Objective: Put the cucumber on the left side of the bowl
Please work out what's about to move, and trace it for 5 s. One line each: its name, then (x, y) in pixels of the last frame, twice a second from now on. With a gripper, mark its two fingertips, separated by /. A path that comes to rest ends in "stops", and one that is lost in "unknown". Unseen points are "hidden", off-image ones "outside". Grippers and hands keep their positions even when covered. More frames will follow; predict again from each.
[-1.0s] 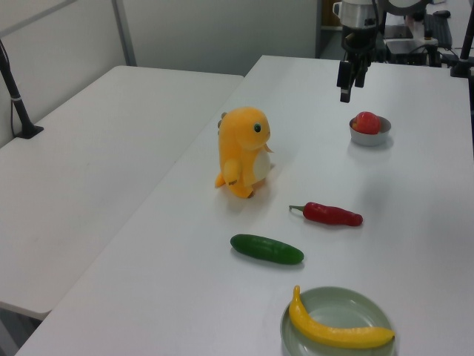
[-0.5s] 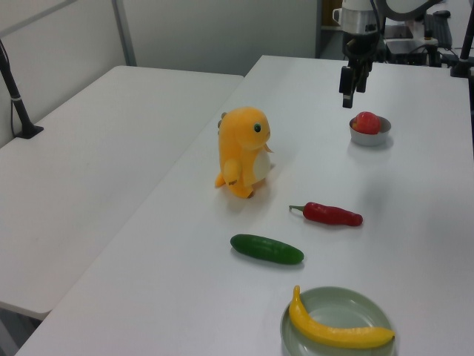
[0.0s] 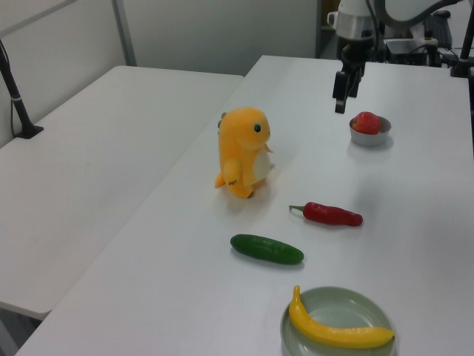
green cucumber: (267, 249) (267, 249) (267, 249) (267, 249) (266, 249) (265, 248) (260, 228) (310, 177) (343, 153) (359, 139) (359, 140)
gripper: (352, 98)/(340, 113) (327, 133)/(312, 148) (299, 165)/(279, 178) (284, 201)/(263, 217) (276, 237)/(256, 258) (267, 244)/(257, 255) (260, 230)/(250, 241) (303, 174)/(299, 187) (344, 133)/(344, 145) (361, 128)/(359, 139) (357, 138)/(354, 149)

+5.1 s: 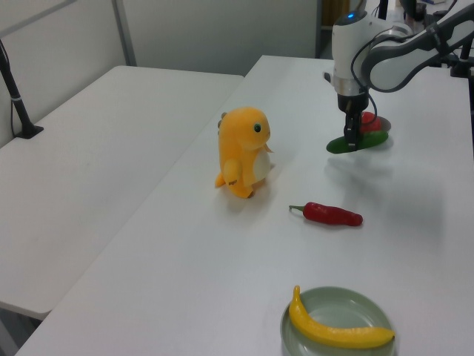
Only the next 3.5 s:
green cucumber: (358, 142) (358, 151) (359, 153) stops
gripper: (356, 140)/(354, 150) (358, 135)/(353, 152) (356, 128)/(350, 147) (347, 91)/(334, 104) (362, 44)/(349, 55) (366, 53)/(353, 66) (365, 56)/(352, 68) (365, 59)/(351, 71)

